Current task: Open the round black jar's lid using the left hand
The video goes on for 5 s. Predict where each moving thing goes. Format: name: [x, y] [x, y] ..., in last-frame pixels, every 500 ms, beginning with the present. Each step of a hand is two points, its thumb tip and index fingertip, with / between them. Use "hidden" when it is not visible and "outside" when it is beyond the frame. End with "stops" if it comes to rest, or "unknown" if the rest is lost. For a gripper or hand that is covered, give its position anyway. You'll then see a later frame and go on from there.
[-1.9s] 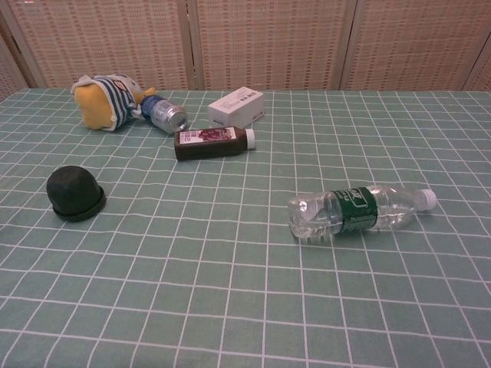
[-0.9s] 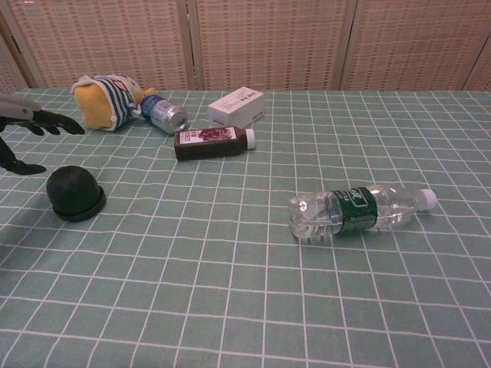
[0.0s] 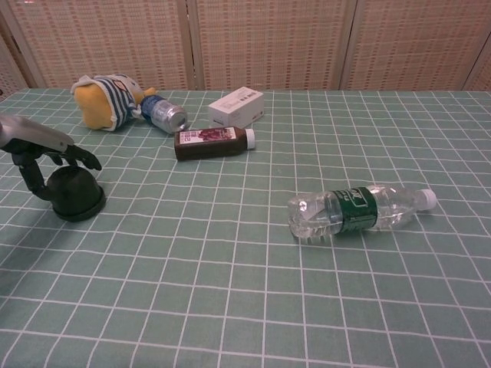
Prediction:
black dome-shaped jar lid: [74, 191] [74, 191] [72, 192] [69, 195] [66, 196] [73, 176] [97, 114] [80, 55] [72, 144] [35, 114] hidden
round black jar base: [79, 203] [79, 203] [77, 204] [74, 207] [71, 208] [82, 188] [114, 121] [104, 55] [88, 155] [44, 122] hidden
left robot hand: [55, 197]/[101, 169] [56, 202]/[99, 176] [55, 206]/[97, 179] [51, 209]/[91, 186] [47, 209]/[89, 187] [60, 189]/[93, 163] [88, 124]/[102, 93] [74, 56]/[87, 35] [58, 157]/[94, 127] [18, 130]/[61, 100] outside

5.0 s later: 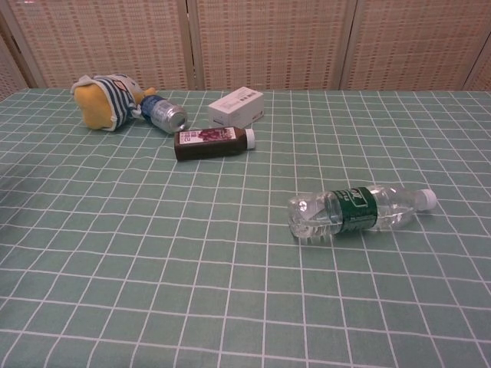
black dome-shaped jar lid: hidden [41, 148] [62, 183] [63, 199] [59, 206] [56, 207] [57, 207] [59, 207] stops
round black jar base: hidden [52, 159] [74, 196] [75, 211] [70, 217] stops
left robot hand: outside [28, 164]/[63, 133] [46, 198]/[88, 171] [47, 214]/[91, 187] [44, 222]/[87, 194] [39, 224]/[85, 191] [39, 225]/[90, 183] [43, 226]/[94, 184] [44, 227]/[93, 185] [46, 221]/[94, 179] [41, 216]/[85, 179]

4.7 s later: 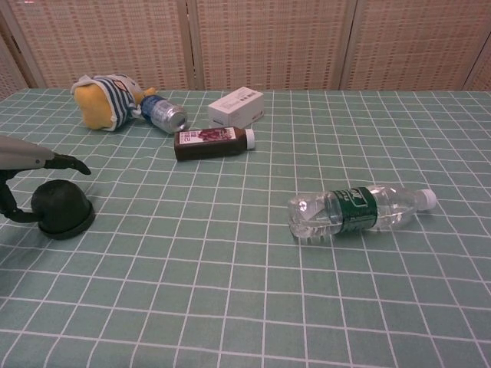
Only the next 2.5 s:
black dome-shaped jar lid: [61, 207] [62, 205] [66, 200] [40, 174] [17, 185] [10, 199]
left robot hand: [42, 217]/[90, 173] [41, 215]/[83, 180] [43, 209]/[82, 177] [17, 182]/[51, 151] [2, 186]/[28, 160] [0, 179]/[15, 144]

